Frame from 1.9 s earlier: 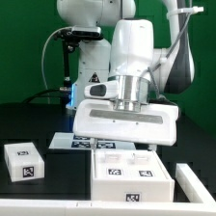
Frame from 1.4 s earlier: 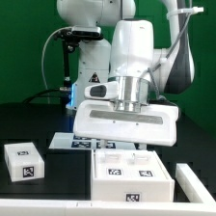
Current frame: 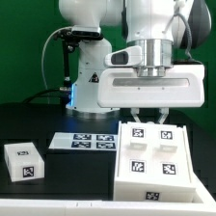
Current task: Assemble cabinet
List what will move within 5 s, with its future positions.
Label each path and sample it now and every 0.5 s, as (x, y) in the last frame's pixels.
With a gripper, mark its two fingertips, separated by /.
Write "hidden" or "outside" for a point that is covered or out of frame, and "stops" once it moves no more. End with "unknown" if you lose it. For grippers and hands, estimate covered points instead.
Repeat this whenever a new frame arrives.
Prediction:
white cabinet body with doors: (154, 163) (154, 160) (155, 156) (156, 154) (155, 155) (154, 158) (155, 160) (152, 160) (147, 160) stops
gripper: (144, 131)/(155, 131) (152, 115)/(163, 115) (146, 112)/(157, 112) (152, 108)/(163, 108) (152, 107)/(163, 106) (147, 109)/(159, 109) (154, 112)/(167, 112) (152, 113)/(165, 113) (139, 114)/(156, 114) (120, 109)/(167, 111) (83, 96)/(130, 96)

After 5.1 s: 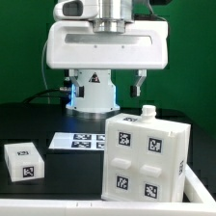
white cabinet top block: (24, 161) (24, 161) (24, 161) (24, 161) (24, 161) (24, 161) (24, 161) (26, 161) (32, 158) (51, 125) (75, 108)
gripper: (84, 97)/(130, 96) (43, 116)/(89, 116) (29, 127)/(74, 128) (6, 139)/(49, 139) (4, 143)/(48, 142) (7, 151)/(50, 148) (2, 158)/(44, 155) (3, 161)/(43, 159) (11, 160)/(40, 158) (37, 116)/(68, 113) (39, 113)/(70, 111)

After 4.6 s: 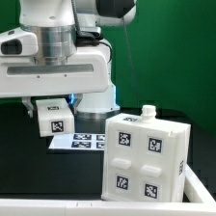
white cabinet body with doors: (145, 160) (145, 160) (145, 160) (145, 160) (145, 160) (145, 160) (144, 160) (142, 160) (141, 160) (141, 161) (149, 163)
white cabinet top block: (55, 117) (80, 106) (106, 95) (131, 83) (143, 89) (151, 95) (151, 100) (150, 106) (148, 108) (143, 109) (152, 111)
gripper: (37, 116)/(67, 114) (44, 105)/(77, 103) (58, 91)/(92, 91) (107, 81)/(142, 82) (119, 84)/(154, 86) (127, 94)/(161, 96) (134, 100)/(168, 102) (127, 105)/(162, 107) (127, 105)/(162, 107) (127, 106)/(163, 110) (141, 107)/(168, 112)

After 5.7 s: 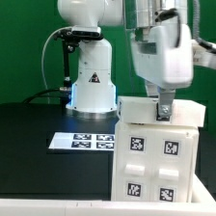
white cabinet body with doors: (155, 164) (159, 165) (160, 165) (160, 165) (160, 165) (160, 165) (160, 165) (160, 165) (160, 165) (161, 165) (162, 165)
white cabinet top block: (161, 112) (162, 113) (163, 113) (163, 113) (163, 113) (163, 113) (163, 113) (163, 113) (163, 114) (166, 115) (162, 115)
gripper: (155, 107)/(164, 114) (165, 109)/(162, 115) (159, 90)/(177, 95) (147, 93)/(189, 95) (146, 95)/(200, 93) (154, 97)/(200, 93) (154, 99)/(182, 95) (155, 109)/(171, 103) (150, 109)/(169, 106) (145, 108)/(177, 108) (145, 107)/(183, 110)

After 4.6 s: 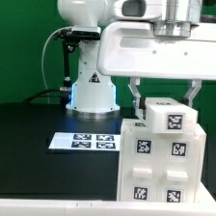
white cabinet body with doors: (161, 165) (162, 165) (164, 166) (166, 166) (165, 166) stops
white cabinet top block: (167, 115) (161, 115) (166, 114) (172, 114) (169, 116) (165, 118) stops
gripper: (144, 108)/(179, 109) (146, 107)/(183, 110) (155, 107)/(181, 111) (167, 107)/(180, 111) (176, 109)/(168, 113) (165, 99)/(171, 106) (156, 94)/(189, 98) (152, 96)/(208, 97) (146, 100)/(201, 99) (150, 102)/(193, 97) (157, 103)/(183, 97)

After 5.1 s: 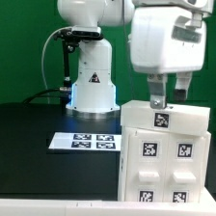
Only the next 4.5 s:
gripper: (160, 106)/(179, 100) (158, 117)/(177, 111) (154, 115)/(180, 113) (149, 112)/(188, 114) (146, 112)/(183, 117) (151, 110)/(174, 116) (159, 109)/(165, 117) (159, 108)/(165, 118) (152, 97)/(190, 104) (148, 98)/(203, 100)

